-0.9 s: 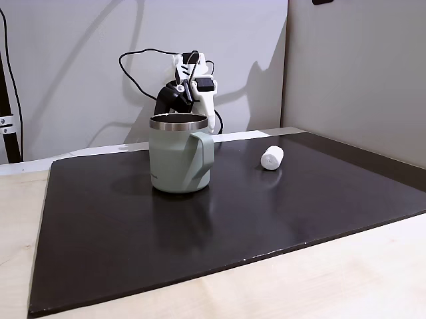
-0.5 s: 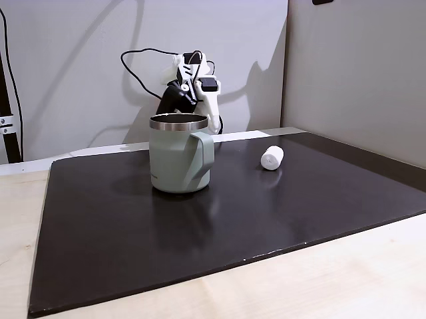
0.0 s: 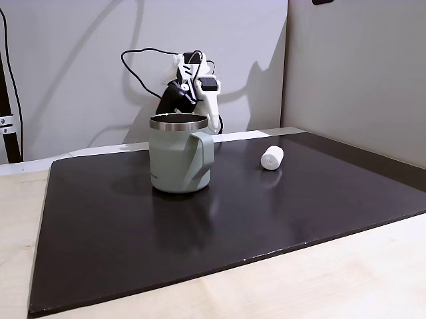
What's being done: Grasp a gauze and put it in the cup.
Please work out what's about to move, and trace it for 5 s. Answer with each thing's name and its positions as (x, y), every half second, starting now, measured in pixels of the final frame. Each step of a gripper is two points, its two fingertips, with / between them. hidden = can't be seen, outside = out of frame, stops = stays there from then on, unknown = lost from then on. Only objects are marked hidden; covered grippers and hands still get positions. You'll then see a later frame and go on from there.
white gauze roll: (272, 158) (272, 158) (272, 158) (272, 158) (272, 158) (269, 157) (259, 153) (257, 133) (234, 84) (174, 72) (176, 83)
white robot gripper: (217, 132)/(211, 132) (220, 98)/(214, 95) (246, 99)/(227, 99) (268, 115)/(237, 114) (282, 143)/(247, 137) (283, 160)/(253, 154) (269, 157)/(250, 153) (267, 137)/(247, 134) (243, 89)/(228, 88) (177, 74)/(173, 80) (180, 85)/(175, 91)

